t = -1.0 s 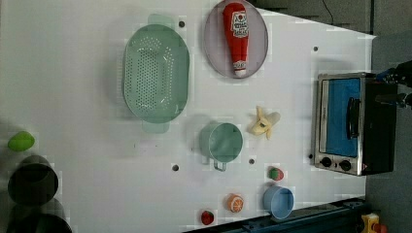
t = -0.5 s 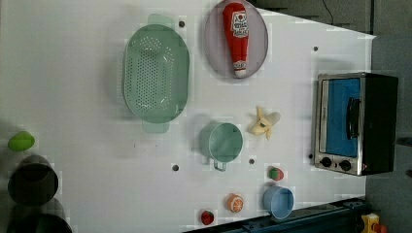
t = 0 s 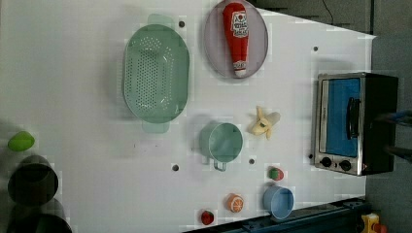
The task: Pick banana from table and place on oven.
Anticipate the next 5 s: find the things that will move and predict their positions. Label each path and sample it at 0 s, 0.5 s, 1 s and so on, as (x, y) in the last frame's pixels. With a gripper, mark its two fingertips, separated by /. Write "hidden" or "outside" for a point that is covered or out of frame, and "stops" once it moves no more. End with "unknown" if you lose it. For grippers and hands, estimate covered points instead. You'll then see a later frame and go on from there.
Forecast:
peeled toy banana: (265, 123) (265, 123) (265, 126) (266, 129) (267, 128) (297, 124) (362, 116) (407, 112) (404, 123) (401, 133) (387, 126)
black robot gripper: (375, 118)/(384, 149) (281, 125)/(297, 147) (270, 124)/(283, 142) (260, 123)/(271, 138) (266, 123)/(273, 133) (283, 120)/(290, 130) outside outside outside (398, 125)/(406, 138) (405, 117)/(410, 136)

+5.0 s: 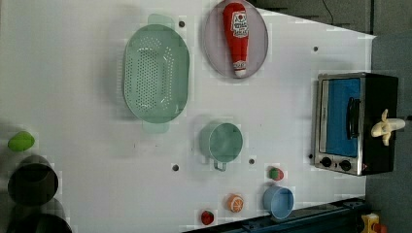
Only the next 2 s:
black robot gripper: (406, 118)/(410, 138) (390, 104)/(399, 121) (384, 78)/(388, 103) (384, 82)/(389, 113) outside

